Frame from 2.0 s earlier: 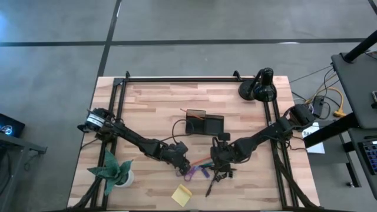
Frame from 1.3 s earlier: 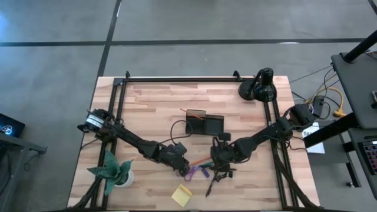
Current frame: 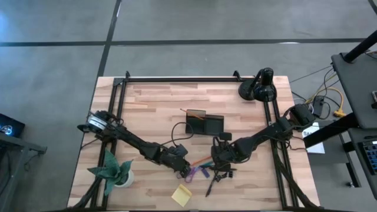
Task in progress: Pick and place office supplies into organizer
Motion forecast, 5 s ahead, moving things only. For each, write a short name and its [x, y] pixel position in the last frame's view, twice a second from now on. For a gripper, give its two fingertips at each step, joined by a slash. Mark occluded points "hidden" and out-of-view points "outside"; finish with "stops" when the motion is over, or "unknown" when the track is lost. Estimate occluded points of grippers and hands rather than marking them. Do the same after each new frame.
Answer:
orange pen: [201, 161] [200, 160] [200, 160] [199, 160] [198, 160] [197, 161] [198, 162] [199, 163] [200, 163] [198, 160] [194, 151]
purple scissors: [190, 174] [190, 174] [190, 174] [190, 174] [190, 174] [190, 174] [190, 174] [190, 174] [190, 174] [193, 177] [195, 180]
robot's left gripper: [189, 164]/[190, 165] [189, 165]/[190, 166] [189, 165]/[189, 165] [188, 165]/[188, 165] [187, 164]/[188, 165] [187, 164]/[188, 165] [189, 159]/[189, 159] [187, 157]/[188, 158] [191, 164]/[192, 165] [190, 172]/[191, 173] [190, 160]/[190, 160]
robot's right gripper: [217, 153]/[217, 149] [215, 151]/[215, 147] [217, 150]/[217, 146] [215, 151]/[214, 147] [214, 152]/[213, 148] [215, 151]/[214, 149] [213, 143]/[213, 143] [213, 138]/[213, 138] [223, 147]/[223, 147] [219, 148]/[219, 148] [219, 148]/[219, 148]

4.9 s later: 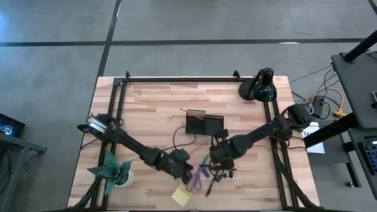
robot's left gripper: [193, 167]/[193, 168] [186, 157]/[186, 157] [184, 156]/[185, 157] [184, 153]/[185, 154] [184, 154]/[184, 154] [185, 155]/[186, 156] [185, 162]/[186, 163] [180, 167]/[181, 168] stops
robot's right gripper: [219, 148]/[219, 148] [218, 147]/[218, 147] [218, 147]/[218, 147] [218, 147]/[218, 147] [217, 145]/[217, 145] [217, 144]/[216, 144] [212, 141]/[212, 141] [210, 140]/[210, 140] [210, 140]/[210, 140] [209, 140]/[209, 140] [206, 145]/[206, 145]

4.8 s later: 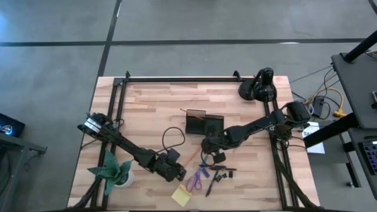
orange pen: [193, 157] [193, 157] [192, 157] [192, 157] [192, 158] [192, 158] [191, 156] [188, 152] stops
robot's left gripper: [182, 167]/[182, 168] [180, 168]/[181, 169] [180, 168]/[181, 169] [180, 168]/[180, 169] [180, 168]/[181, 169] [182, 166]/[182, 167] [183, 164]/[183, 164] [182, 154]/[182, 154] [177, 152]/[177, 152] stops
robot's right gripper: [206, 144]/[206, 144] [206, 145]/[206, 145] [204, 144]/[204, 144] [202, 146]/[201, 142] [205, 145]/[203, 142] [205, 146]/[205, 145] [206, 145]/[205, 144] [199, 136]/[199, 136] [203, 146]/[202, 144] [192, 151]/[191, 144] [190, 152]/[188, 146]

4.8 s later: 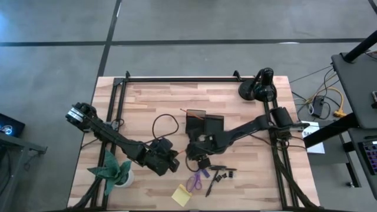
orange pen: [187, 149] [187, 150] [186, 151] [186, 151] [187, 151] [190, 153] [192, 155] [193, 157] [194, 158] stops
robot's left gripper: [178, 152]/[178, 153] [178, 152]/[178, 153] [177, 160]/[178, 161] [175, 165]/[175, 165] [172, 161]/[172, 161] [172, 160]/[172, 160] [177, 162]/[178, 162] [177, 164]/[178, 165] [181, 168]/[181, 169] stops
robot's right gripper: [191, 153]/[189, 147] [190, 153]/[188, 147] [187, 150]/[185, 144] [189, 142]/[188, 136] [189, 143]/[188, 137] [189, 143]/[188, 137] [198, 145]/[197, 140] [198, 147]/[196, 142] [201, 148]/[200, 143] stops

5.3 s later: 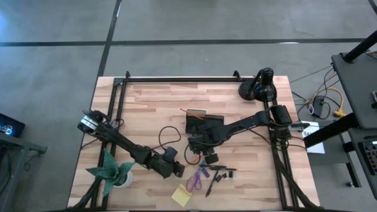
orange pen: [196, 159] [196, 159] [194, 159] [193, 158] [192, 158] [192, 158] [191, 158] [190, 158] [186, 156] [181, 155] [178, 154]
robot's left gripper: [183, 168]/[183, 168] [183, 168]/[184, 169] [186, 169]/[186, 170] [186, 169]/[187, 169] [190, 168]/[191, 168] [192, 168]/[192, 169] [190, 172]/[191, 172] [185, 170]/[186, 170] [172, 157]/[172, 157] [174, 163]/[174, 163] [177, 167]/[177, 168]
robot's right gripper: [203, 149]/[202, 144] [203, 150]/[202, 144] [202, 145]/[201, 140] [202, 145]/[200, 140] [202, 145]/[200, 140] [202, 145]/[201, 140] [202, 146]/[201, 141] [200, 148]/[199, 143] [187, 147]/[185, 142] [185, 146]/[183, 142] [183, 147]/[180, 144]

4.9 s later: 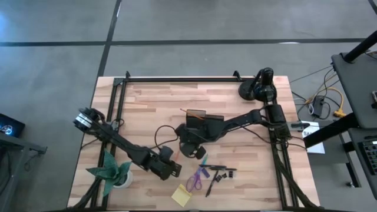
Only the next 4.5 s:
robot's left gripper: [176, 167]/[177, 167] [174, 165]/[174, 165] [171, 165]/[172, 165] [167, 164]/[168, 164] [165, 162]/[166, 163] [165, 161]/[166, 161] stops
robot's right gripper: [183, 147]/[180, 143] [182, 146]/[179, 143] [183, 147]/[180, 144] [183, 141]/[181, 137] [188, 146]/[186, 142] [194, 161]/[192, 157] stops

